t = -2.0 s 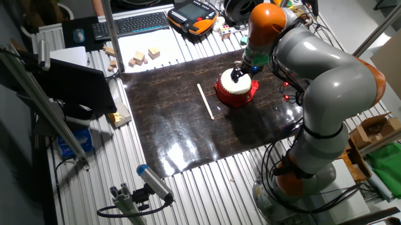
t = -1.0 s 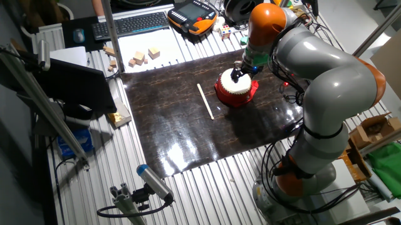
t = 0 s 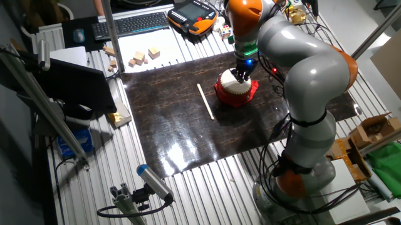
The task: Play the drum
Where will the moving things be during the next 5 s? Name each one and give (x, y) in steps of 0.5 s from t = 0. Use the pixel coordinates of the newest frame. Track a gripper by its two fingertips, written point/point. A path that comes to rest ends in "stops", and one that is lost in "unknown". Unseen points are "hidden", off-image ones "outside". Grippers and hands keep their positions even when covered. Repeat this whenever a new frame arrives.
gripper: (240, 82)/(244, 80) (242, 81)/(242, 81) (242, 81)/(242, 81) (242, 81)/(242, 81) (242, 81)/(242, 81) (235, 78)/(236, 78) (221, 83)/(224, 81) (213, 84)/(217, 83) (206, 87)/(210, 85) (202, 91)/(207, 89) (199, 93)/(204, 91)

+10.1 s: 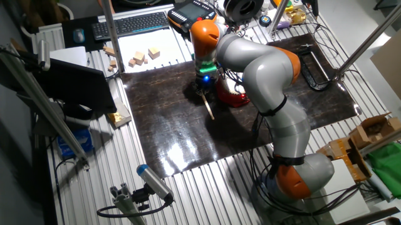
wooden drumstick: (206, 102) (208, 100) (211, 97) (216, 93) (216, 93) (216, 94) (218, 92) (226, 80) (234, 74) (239, 74) (239, 74)
gripper: (199, 93)/(202, 93) (200, 92)/(202, 91) (204, 87)/(206, 87) (210, 83)/(212, 83) (211, 83)/(213, 83) (211, 83)/(213, 83) (213, 81)/(215, 81) (221, 69)/(223, 68) (229, 64)/(231, 63) (235, 62)/(237, 62) (234, 63)/(237, 62)

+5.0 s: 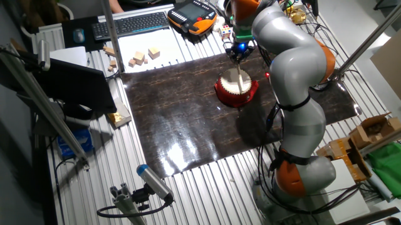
wooden drumstick: (239, 74) (239, 75) (240, 74) (241, 72) (241, 68) stops
gripper: (234, 63)/(237, 62) (234, 63)/(237, 62) (237, 59)/(239, 59) (239, 57)/(241, 57) stops

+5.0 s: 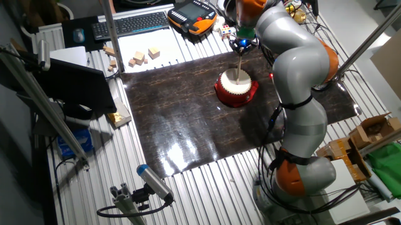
wooden drumstick: (239, 67) (237, 68) (236, 69) (234, 70) (234, 71) (232, 72) (225, 76) (221, 79) (214, 84) (211, 87) (211, 89)
gripper: (237, 54)/(239, 54) (236, 54)/(238, 55) (232, 56)/(234, 56) (233, 56)/(235, 57) (236, 56)/(238, 56) (230, 62)/(232, 63) (225, 64)/(227, 64) (220, 68)/(222, 68) (215, 72)/(217, 72) (212, 76)/(214, 76) (212, 78)/(214, 79)

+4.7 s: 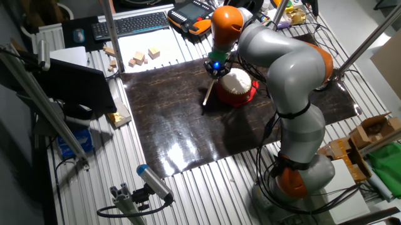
wooden drumstick: (211, 88) (212, 89) (213, 90) (213, 91) (210, 96) (206, 100) (204, 103) stops
gripper: (212, 76)/(214, 77) (212, 79)/(214, 79) (212, 79)/(214, 80) (212, 79)/(214, 79) (208, 84)/(210, 85) (205, 90)/(207, 90) (204, 91)/(206, 91) (204, 91)/(206, 92) (203, 91)/(206, 92) (203, 91)/(206, 92) (208, 89)/(208, 89)

